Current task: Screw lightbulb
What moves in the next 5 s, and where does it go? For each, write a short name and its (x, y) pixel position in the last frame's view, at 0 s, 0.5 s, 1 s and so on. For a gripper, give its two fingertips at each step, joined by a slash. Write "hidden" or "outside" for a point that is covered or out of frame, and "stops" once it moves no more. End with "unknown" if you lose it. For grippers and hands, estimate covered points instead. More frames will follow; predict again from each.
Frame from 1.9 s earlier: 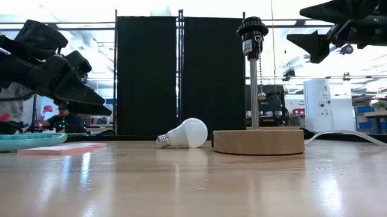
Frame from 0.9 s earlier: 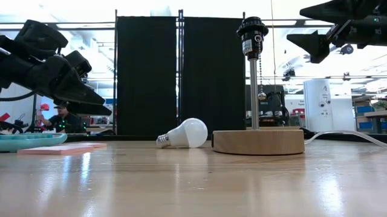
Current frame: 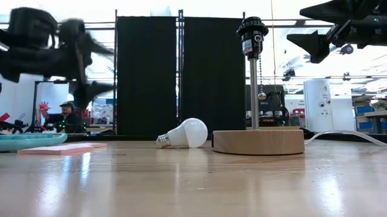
white light bulb: (184, 134) (184, 134) (184, 134) (184, 134) (184, 134) (183, 134) (181, 134) (182, 134) (181, 103) (180, 73) hidden
robot's left gripper: (129, 69)/(127, 38) (170, 32)/(175, 5) (188, 60)/(198, 47) (193, 102)/(196, 89) (192, 111)/(195, 110) (187, 128)/(191, 130) (186, 135)/(194, 137) (191, 134)/(198, 135) (190, 123)/(198, 123) (194, 32)/(205, 17) outside
robot's right gripper: (300, 12)/(287, 34) (300, 11)/(287, 34) (300, 11)/(287, 34) (300, 12)/(287, 31) (300, 10)/(287, 33) (299, 10)/(287, 34) (299, 10)/(287, 34) (300, 10)/(287, 34) (300, 9)/(287, 33) outside outside/(278, 1)

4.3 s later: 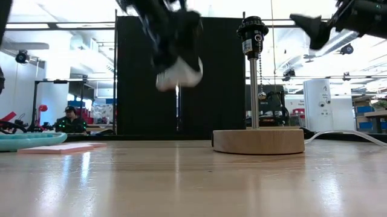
robot's left gripper: (192, 66)/(201, 56) outside outside outside stops
robot's right gripper: outside/(293, 8) outside/(293, 5) outside outside outside outside outside stops

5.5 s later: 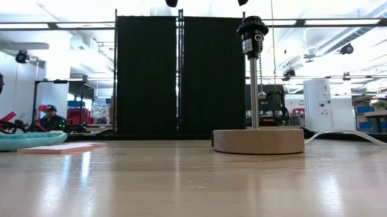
robot's right gripper: outside outside outside outside outside outside outside outside outside outside outside/(240, 5)

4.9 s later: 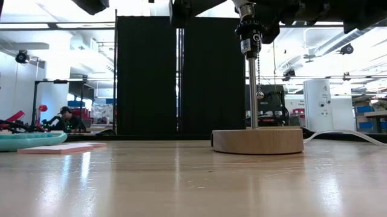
white light bulb: (244, 2) (251, 2) (253, 2) (244, 1) stops
robot's left gripper: outside outside outside outside outside (244, 2)/outside (245, 7)/outside (254, 4)/outside stops
robot's right gripper: outside/(238, 4) outside/(247, 7) outside/(247, 2) outside/(239, 9) (242, 3)/(238, 13) (242, 4)/(239, 14) (243, 8)/(239, 17) (243, 9)/(239, 18) (243, 9)/(239, 18) (243, 9)/(239, 18) (244, 10)/(240, 22)

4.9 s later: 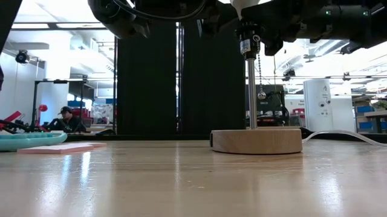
robot's left gripper: (255, 2)/outside (255, 2)/outside (256, 5)/outside (258, 6)/outside (260, 19)/(270, 2) (260, 16)/(270, 1) (259, 23)/(269, 9) (259, 23)/(269, 9) (259, 21)/(268, 6) (257, 27)/(267, 13) (254, 29)/(264, 17)
robot's right gripper: (243, 10)/(239, 21) (264, 6)/(255, 25) outside/(282, 2) outside outside outside outside outside outside stops

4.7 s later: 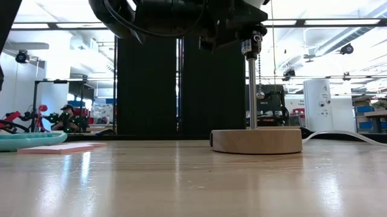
lamp with round wooden base: (255, 89) (255, 89) (255, 89) (255, 89) (255, 89) (255, 89) (256, 89) (257, 89) (257, 89) (257, 89) (263, 84)
robot's left gripper: (256, 27)/(267, 14) (253, 29)/(263, 18) (248, 32)/(259, 17) (240, 47)/(252, 35) (246, 56)/(257, 43) (250, 51)/(255, 39) (253, 46)/(257, 36) (253, 50)/(259, 38) (258, 54)/(264, 41) (258, 52)/(266, 41) (264, 47)/(269, 40)

